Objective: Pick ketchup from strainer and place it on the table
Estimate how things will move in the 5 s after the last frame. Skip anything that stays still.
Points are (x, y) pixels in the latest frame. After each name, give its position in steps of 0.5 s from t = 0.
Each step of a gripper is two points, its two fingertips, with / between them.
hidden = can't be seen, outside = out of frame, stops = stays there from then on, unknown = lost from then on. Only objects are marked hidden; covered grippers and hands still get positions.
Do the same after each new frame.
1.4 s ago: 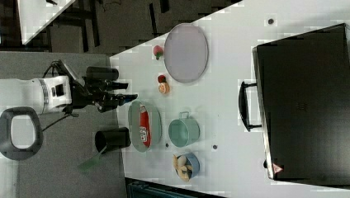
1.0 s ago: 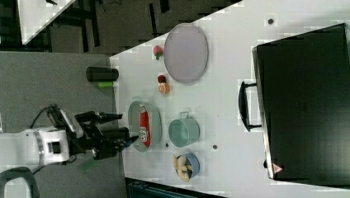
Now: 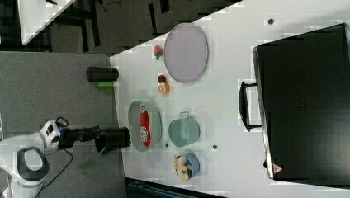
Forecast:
red ketchup bottle: (144, 127) (144, 127) (144, 127) (144, 127) (144, 127) (138, 124) (111, 116) (110, 106) (142, 94) (174, 82) (192, 82)
black robot gripper: (101, 129)/(114, 133) (105, 135)/(117, 136) (124, 138)/(133, 139) (141, 138)/(147, 139) (145, 139)/(150, 139) (140, 138)/(144, 139) (112, 131)/(116, 133) (109, 123)/(114, 125) (139, 113)/(144, 114) (169, 102)/(174, 104) (179, 95)/(186, 99)

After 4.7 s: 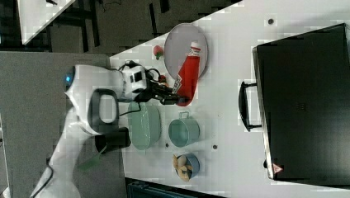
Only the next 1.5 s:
red ketchup bottle: (188, 77) (195, 87) (203, 97) (209, 106)
black robot gripper: (183, 97)/(188, 100) (176, 94)/(184, 99) (169, 91)/(180, 98) (164, 88)/(177, 98)

